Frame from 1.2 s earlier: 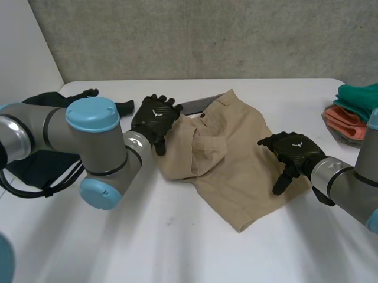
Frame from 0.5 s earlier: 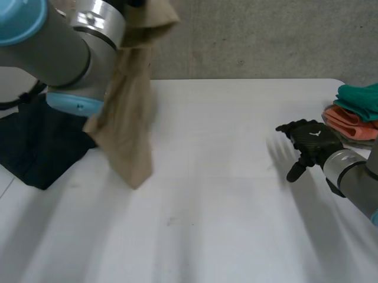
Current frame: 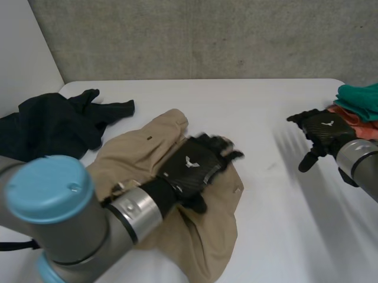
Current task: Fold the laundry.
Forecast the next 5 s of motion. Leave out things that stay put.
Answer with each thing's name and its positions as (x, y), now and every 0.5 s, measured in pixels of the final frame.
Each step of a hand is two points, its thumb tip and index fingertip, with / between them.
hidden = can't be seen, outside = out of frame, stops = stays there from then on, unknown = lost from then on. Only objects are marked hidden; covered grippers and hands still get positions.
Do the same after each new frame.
khaki shorts: (171, 192) (170, 190) (172, 167) (190, 103) (194, 154) (198, 159) (198, 159) (193, 150) (195, 91) (198, 21) (191, 75)
left robot hand: (203, 210)/(242, 154) (149, 228)/(168, 167) (145, 206)/(155, 159) (94, 69)/(96, 29) (132, 85)/(127, 49) (128, 164)/(134, 111) (130, 214)/(139, 175) (116, 174)/(122, 155) outside outside outside
right robot hand: (302, 169)/(288, 119) (255, 166)/(220, 131) (245, 131)/(230, 115) (309, 43)/(300, 20) (270, 90)/(261, 54) (282, 160)/(263, 123) (279, 192)/(259, 161) (295, 152)/(282, 137) outside outside outside

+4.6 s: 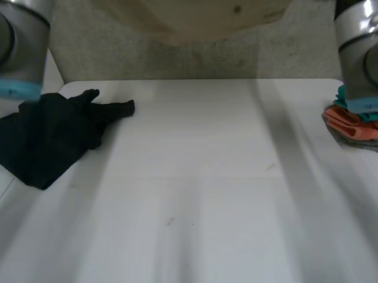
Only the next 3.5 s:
khaki shorts: (195, 9) (191, 92) (186, 157) (180, 149) (190, 167) (201, 190) (198, 191) (197, 191)
left robot hand: outside outside (118, 217)/(137, 192) (110, 169)/(121, 153) (109, 200)/(122, 181) (122, 211)/(137, 187) (133, 154)/(145, 133) (125, 156)/(135, 139)
right robot hand: outside outside (293, 204)/(279, 190) (266, 190)/(256, 172) (280, 201)/(266, 182) (300, 215)/(281, 194) (294, 212)/(274, 189) (294, 215)/(273, 190)

